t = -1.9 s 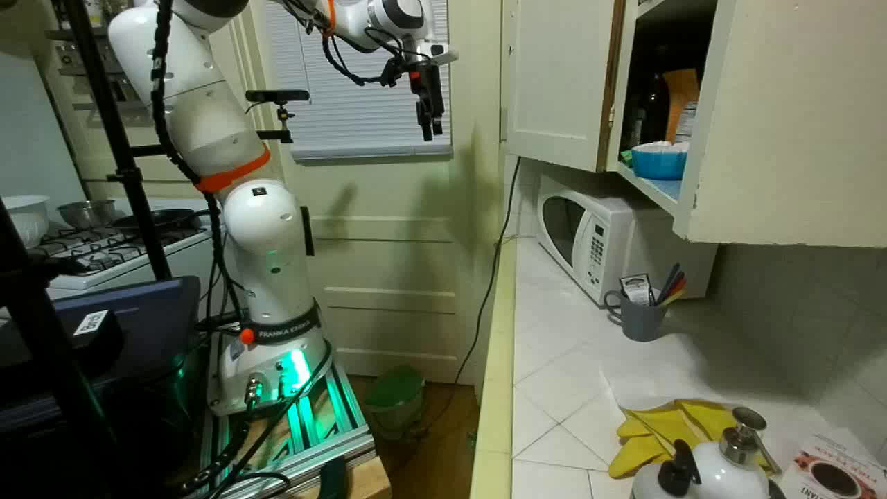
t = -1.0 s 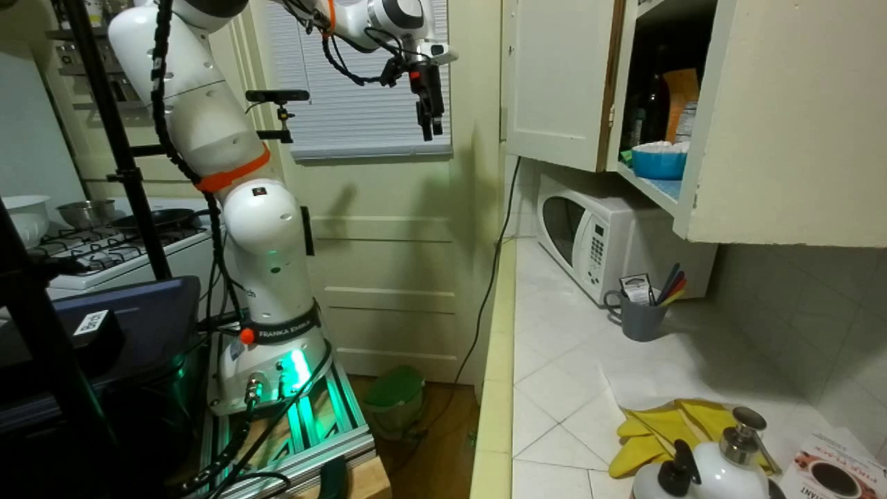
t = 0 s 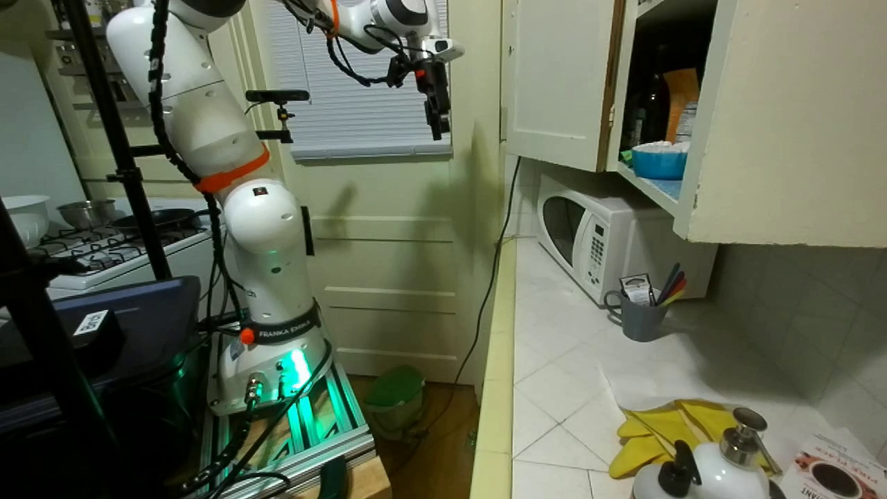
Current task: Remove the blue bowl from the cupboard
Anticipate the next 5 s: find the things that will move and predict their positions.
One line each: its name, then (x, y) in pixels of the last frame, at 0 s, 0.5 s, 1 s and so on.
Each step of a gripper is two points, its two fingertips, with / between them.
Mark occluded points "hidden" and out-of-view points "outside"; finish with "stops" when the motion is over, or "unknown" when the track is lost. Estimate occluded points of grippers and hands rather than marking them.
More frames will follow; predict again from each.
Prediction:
gripper: (447, 133)/(439, 140) (472, 119)/(474, 130) (472, 117)/(470, 117) (474, 131)/(469, 133) (474, 205)/(479, 201) (479, 213)/(489, 209) (501, 142)/(524, 140) (510, 129)/(538, 123) (569, 134)/(602, 113) (609, 120)/(643, 89) (631, 136)/(663, 100)

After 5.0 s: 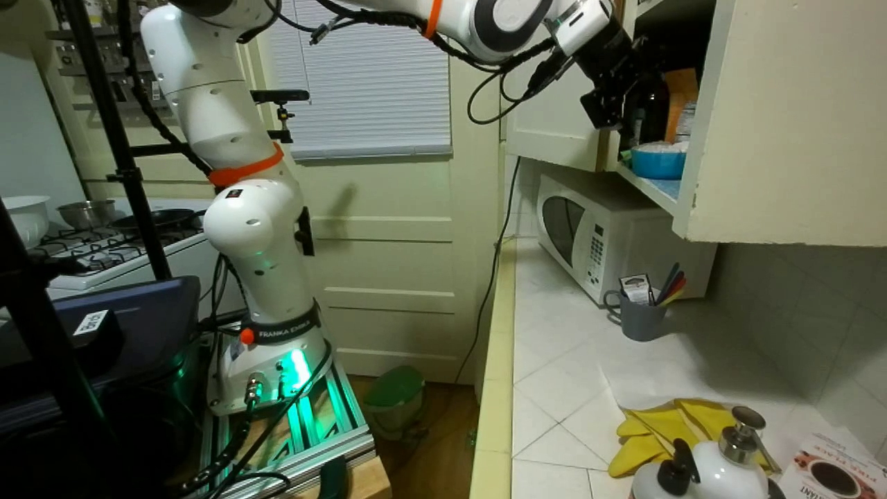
blue bowl with coffee filters: (661, 161) (663, 156) (664, 150) (663, 148) (625, 183) (587, 218) (555, 253) (561, 287) (564, 364) (563, 438) (565, 442)
gripper: (631, 136)/(663, 100) (631, 164)/(660, 131) (633, 174)/(653, 151) (643, 158)/(647, 153) (620, 156)/(622, 155) (557, 191)/(559, 190) (525, 259)/(528, 258) (530, 283)/(533, 283) (526, 362)/(529, 362) (524, 421)/(527, 423) (525, 407)/(554, 426)

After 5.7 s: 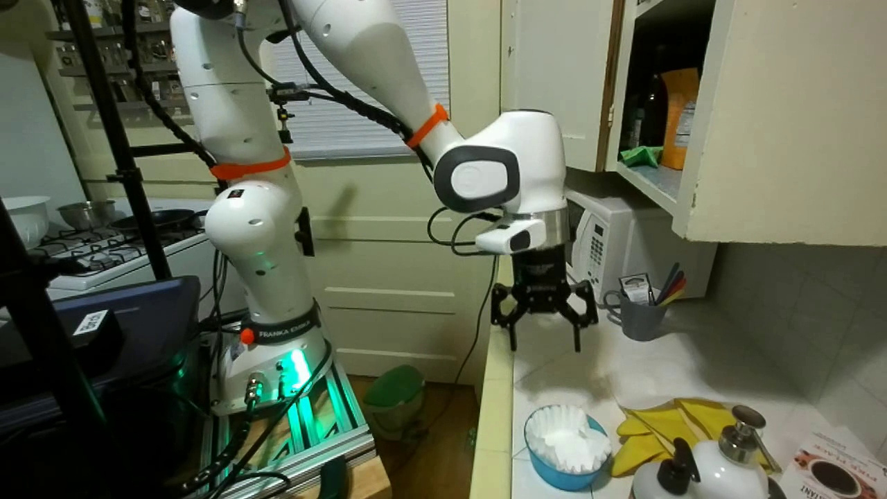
gripper: (517, 348)/(575, 348) (506, 285)/(562, 273) (507, 259)/(553, 248) (505, 235)/(538, 230) (514, 225)/(544, 222) (556, 151)/(559, 158) (566, 130)/(561, 141) (571, 129)/(565, 139) (624, 120)/(594, 127) (649, 120)/(606, 130) (650, 126)/(606, 137)

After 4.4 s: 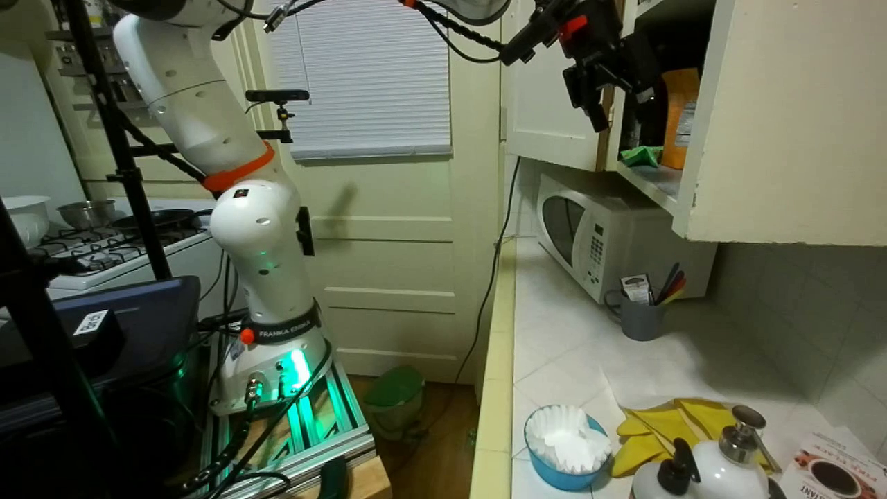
gripper: (647, 121)/(604, 131) (649, 122)/(605, 133) (651, 134)/(607, 144) (652, 134)/(608, 144) (671, 144)/(625, 155) (685, 138)/(636, 148) (686, 159)/(642, 160) (688, 168)/(650, 164) (692, 181)/(660, 173) (693, 191)/(663, 180) (700, 189)/(668, 178)

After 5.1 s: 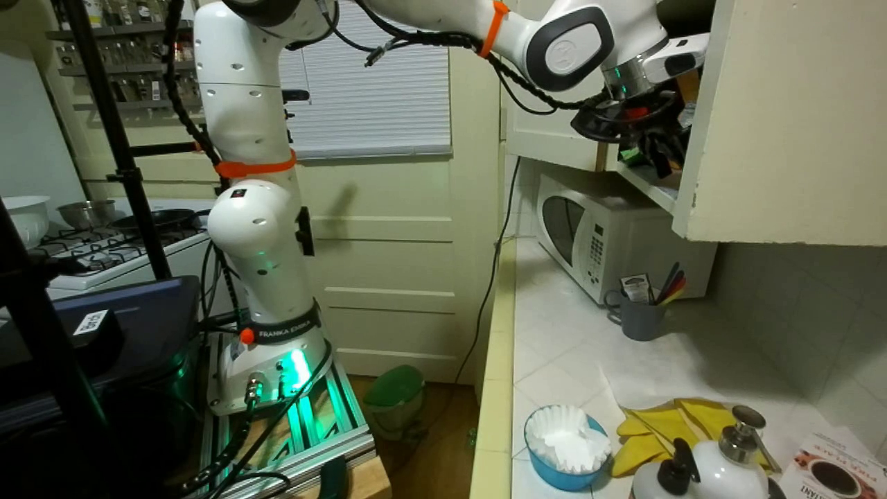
orange bag: (681, 121) (681, 121) (680, 121) (675, 121) (649, 121) (624, 122) (539, 303) (538, 315) stops
green sponge: (640, 157) (638, 156) (636, 155) hidden hidden (582, 245) (528, 294) stops
wooden spatula: hidden hidden (677, 172) (672, 172) (654, 166) (636, 161) (626, 159) (587, 156) (542, 154) (524, 206) (515, 255)
gripper: (699, 190)/(666, 178) (690, 184)/(653, 173) (655, 182)/(628, 174) (644, 183)/(632, 180) (621, 171)/(610, 169) (584, 160)/(573, 158) (578, 157)/(568, 156) (535, 145)/(524, 145) (496, 141)/(485, 140) (468, 187)/(458, 181) (463, 231)/(456, 224)

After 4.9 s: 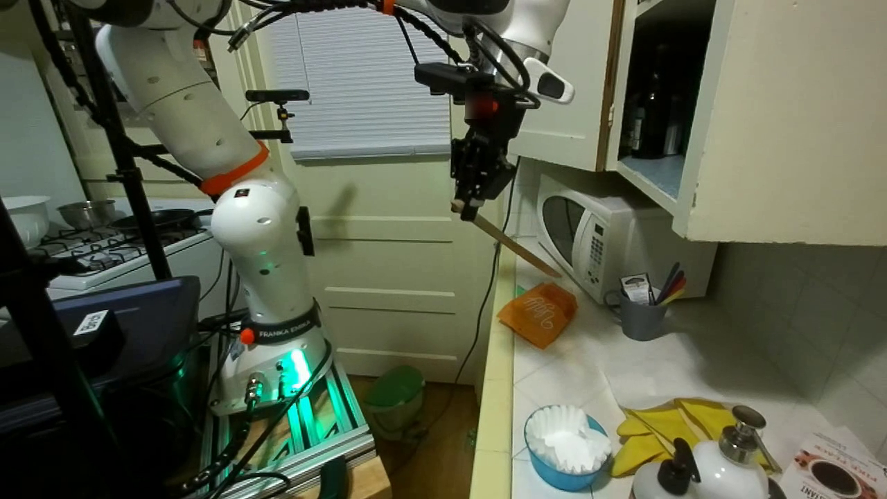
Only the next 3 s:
wooden spatula: (511, 244) (526, 285) (561, 294) (572, 309) (614, 335) (616, 370) (613, 396)
gripper: (466, 222)/(458, 215) (465, 249)/(462, 242) (489, 257)/(489, 250) (500, 276)/(500, 268) (535, 302)/(535, 295) (547, 324)/(547, 318) (549, 345)/(548, 330)

